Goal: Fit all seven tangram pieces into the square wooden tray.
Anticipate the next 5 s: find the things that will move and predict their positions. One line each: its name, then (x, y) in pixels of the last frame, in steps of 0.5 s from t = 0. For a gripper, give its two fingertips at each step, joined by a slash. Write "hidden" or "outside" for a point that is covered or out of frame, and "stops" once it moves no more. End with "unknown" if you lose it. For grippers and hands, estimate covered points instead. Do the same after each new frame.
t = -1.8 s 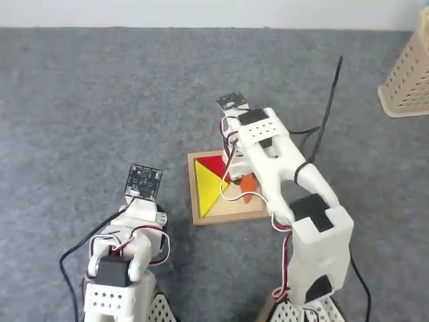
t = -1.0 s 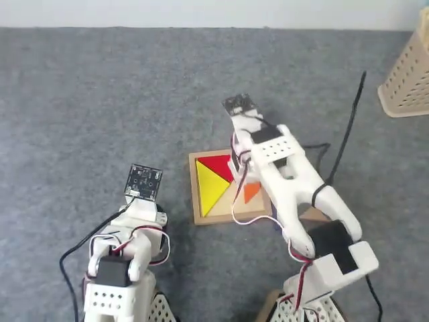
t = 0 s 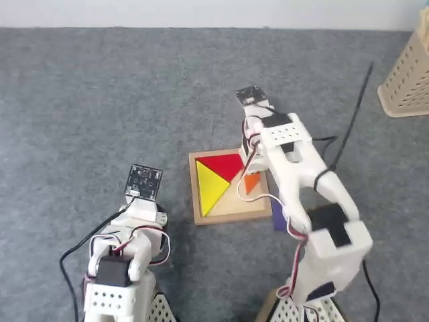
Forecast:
small brown triangle: hidden (312, 215) (312, 215) (312, 215) (312, 215) (312, 217) (311, 223) (311, 222) (308, 213) (308, 213) (307, 205)
right gripper: (254, 170)/(266, 167) (280, 166)/(292, 164) (293, 173)/(305, 172) (304, 186)/(316, 185) (310, 199)/(321, 198) (313, 209)/(325, 210) (308, 209)/(319, 211) (314, 207)/(324, 209) (314, 189)/(327, 192) (305, 196)/(321, 198) (298, 202)/(315, 203)

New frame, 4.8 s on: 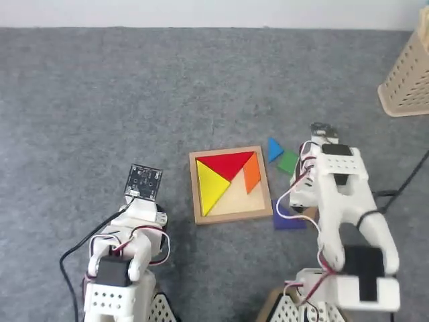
small brown triangle: (308, 213) (304, 194) (300, 174) (261, 172) (245, 178) (244, 181) (244, 182) (243, 183) (240, 187) (241, 186) (240, 181)
right gripper: (299, 211)/(317, 212) (297, 189)/(311, 190) (295, 167)/(304, 168) (257, 166)/(265, 165) (240, 173)/(249, 171) (237, 177)/(247, 174) (234, 178)/(246, 174) (233, 181)/(245, 176) (233, 184)/(245, 179) (239, 184)/(251, 180) (240, 171)/(252, 167)

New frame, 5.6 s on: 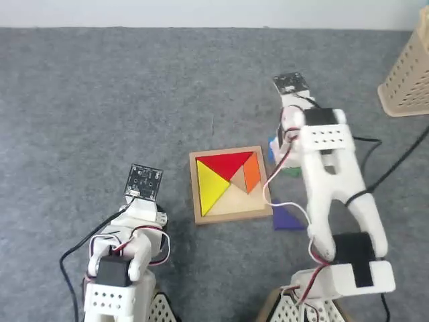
green square: (292, 164) (292, 164) hidden (287, 156) (269, 170) (238, 192) (232, 195) (230, 201) stops
right gripper: (285, 165)/(300, 162) (283, 174)/(302, 160) (283, 172)/(300, 158) (280, 164)/(297, 153) (261, 174)/(277, 163) (230, 197)/(246, 184) (224, 200)/(240, 187) (223, 207)/(238, 193) (224, 207)/(239, 193) (225, 205)/(241, 191) (226, 201)/(241, 189)

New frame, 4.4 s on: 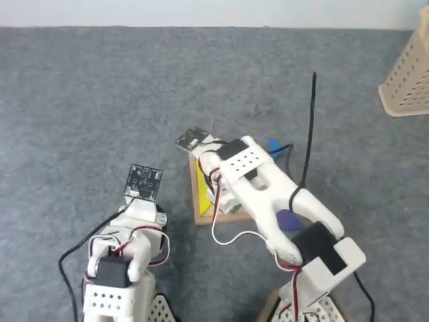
green square: (233, 199) (232, 199) (232, 198) (232, 197) (232, 192) stops
right gripper: (225, 205)/(241, 192) (226, 202)/(241, 190) (227, 198)/(241, 188) (228, 194)/(242, 185) (234, 186)/(248, 177) (263, 167)/(280, 161) (269, 159)/(286, 154) (268, 155)/(285, 150) (267, 150)/(284, 146) (268, 152)/(284, 148) (269, 154)/(284, 146)

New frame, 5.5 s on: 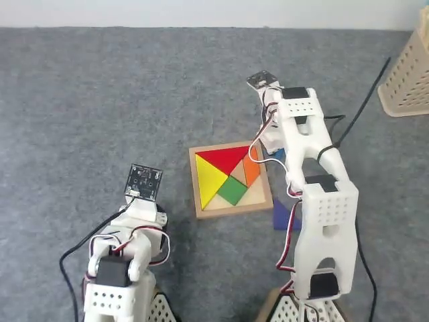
right gripper: (271, 154)/(284, 144) (273, 152)/(285, 143) (273, 150)/(285, 141) (275, 147)/(287, 139) (275, 147)/(288, 139) (265, 152)/(278, 143) (239, 182)/(250, 172) (223, 204)/(230, 191) (221, 207)/(225, 193) (219, 209)/(221, 195) (218, 211)/(218, 196)

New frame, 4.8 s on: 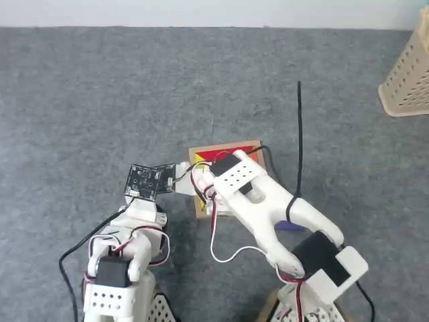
purple triangle: (285, 219) (285, 219) (285, 219) (285, 219) (285, 219) (285, 219) (285, 219) (285, 219) hidden (293, 221) (303, 197)
right gripper: (218, 211)/(219, 197) (217, 211)/(218, 195) (220, 206)/(223, 190) (223, 201)/(229, 185) (263, 185)/(277, 174) (278, 214)/(295, 202) (279, 224)/(297, 212) (281, 226)/(299, 215) (271, 231)/(288, 219) (288, 220)/(296, 216) (298, 194)/(307, 191)

